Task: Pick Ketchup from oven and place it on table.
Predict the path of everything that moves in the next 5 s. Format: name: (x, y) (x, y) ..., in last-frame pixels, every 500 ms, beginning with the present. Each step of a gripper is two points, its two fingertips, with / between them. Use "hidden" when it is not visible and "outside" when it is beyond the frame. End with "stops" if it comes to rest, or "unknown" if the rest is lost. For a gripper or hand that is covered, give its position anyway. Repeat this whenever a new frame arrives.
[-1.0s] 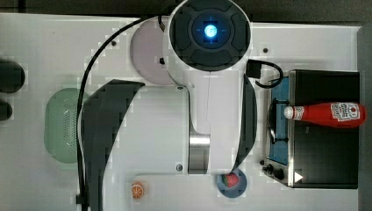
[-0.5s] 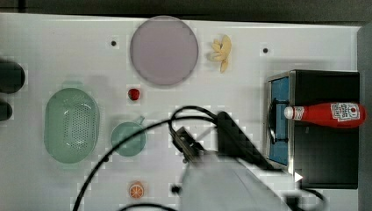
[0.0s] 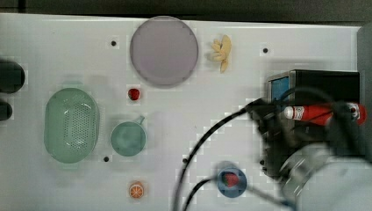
gripper: (275, 156)/(255, 114) (301, 157)/(292, 121) (336, 150)/(332, 116) (353, 135)/(352, 102) (336, 136)/(335, 108) (337, 134)/(338, 108) (342, 132)/(343, 111) (344, 122)/(340, 97) (273, 85)/(261, 60) (198, 91)/(180, 72) (190, 114)/(178, 98)

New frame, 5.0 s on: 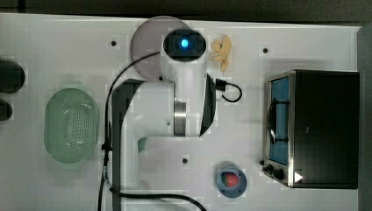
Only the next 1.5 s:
gripper: (190, 112)/(178, 96) (199, 125)/(190, 110) (208, 137)/(196, 117) (196, 120)/(182, 97)

